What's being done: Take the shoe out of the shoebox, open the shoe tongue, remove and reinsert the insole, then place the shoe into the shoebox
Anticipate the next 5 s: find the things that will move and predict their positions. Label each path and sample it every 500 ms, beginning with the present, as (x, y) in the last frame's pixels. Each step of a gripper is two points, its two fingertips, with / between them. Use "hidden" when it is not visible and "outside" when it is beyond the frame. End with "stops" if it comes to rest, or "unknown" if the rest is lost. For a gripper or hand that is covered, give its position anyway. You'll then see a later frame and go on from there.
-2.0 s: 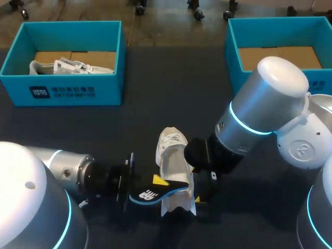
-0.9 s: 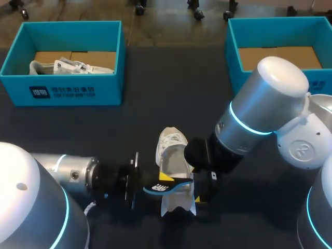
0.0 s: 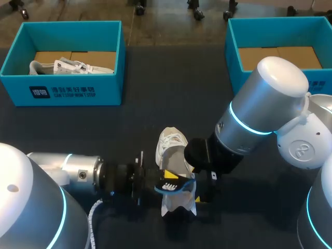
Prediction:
black insole with blue edge: (175, 184) (176, 183) (177, 183) (177, 185) (176, 182) (175, 178) (175, 176) (175, 173) (175, 171) (175, 169) (174, 168)
robot's left gripper: (178, 179)/(178, 181) (176, 178)/(176, 180) (177, 178)/(177, 180) (179, 177)/(178, 184) (184, 181)/(183, 183) (181, 178)/(181, 180) (186, 177)/(185, 185) (181, 182)/(181, 184) (184, 178)/(184, 180) (185, 173)/(184, 184) (182, 179)/(181, 181)

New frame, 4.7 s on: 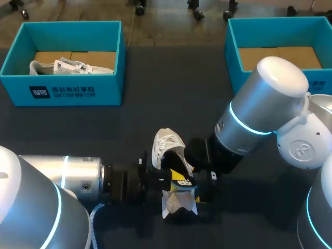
robot's left gripper: (184, 178)/(184, 182) (179, 176)/(179, 178) (185, 171)/(184, 178) (180, 178)/(179, 182) (181, 177)/(180, 178) (186, 170)/(184, 182) (182, 178)/(181, 180) (187, 175)/(186, 181) (184, 176)/(183, 180) (185, 173)/(185, 175) (184, 167)/(182, 184)

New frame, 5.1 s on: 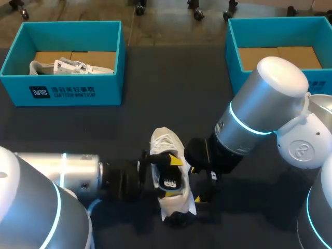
robot's left gripper: (183, 166)/(180, 187) (174, 165)/(170, 180) (170, 166)/(164, 180) (161, 162)/(152, 173) (162, 154)/(148, 164) (150, 154)/(145, 155) (151, 155)/(151, 155) (166, 165)/(166, 165) (168, 177)/(168, 177) (168, 182)/(167, 182) (170, 191)/(169, 191)
robot's right gripper: (198, 202)/(195, 175) (198, 202)/(195, 175) (198, 202)/(195, 175) (222, 193)/(218, 167) (242, 190)/(237, 164) (244, 190)/(238, 164) (244, 190)/(238, 164) (244, 190)/(238, 164) (252, 188)/(247, 162) (260, 190)/(254, 163) (260, 190)/(254, 163)

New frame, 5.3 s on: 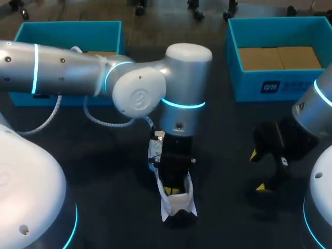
robot's left gripper: (172, 195)/(171, 195) (172, 195)/(172, 195) (172, 206)/(171, 206) (176, 202)/(175, 202) (172, 211)/(172, 211) (180, 205)/(180, 205) (179, 204)/(179, 204) (177, 193)/(176, 193) (171, 183)/(170, 183) (172, 179)/(171, 179) (178, 179)/(162, 181)

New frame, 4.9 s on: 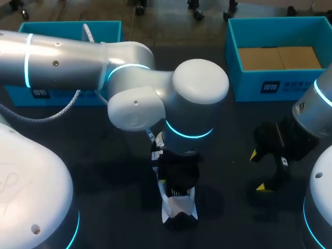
robot's left gripper: (176, 179)/(165, 180) (184, 178)/(155, 181) (184, 177)/(154, 179) (187, 174)/(158, 176) (188, 175)/(158, 177) (185, 158)/(156, 162) (178, 138)/(155, 142) (170, 155)/(159, 156) (177, 173)/(166, 173) (180, 175)/(169, 175) (181, 159)/(155, 166)

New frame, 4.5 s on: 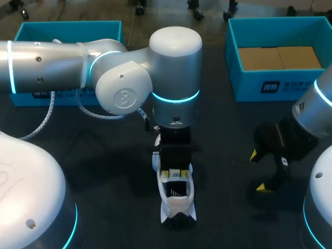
white sneaker: (174, 177) (174, 177) (174, 177) (174, 177) (174, 177) (174, 177) (174, 177) (174, 177) (177, 174) (178, 164) (163, 132)
robot's left gripper: (180, 175)/(169, 175) (181, 159)/(155, 166) (180, 158)/(152, 171) (174, 161)/(157, 185) (171, 185)/(164, 215) (174, 195)/(171, 228) (177, 192)/(176, 223) (180, 200)/(180, 228) (180, 213)/(181, 222) (180, 208)/(180, 214) (165, 175)/(165, 180)

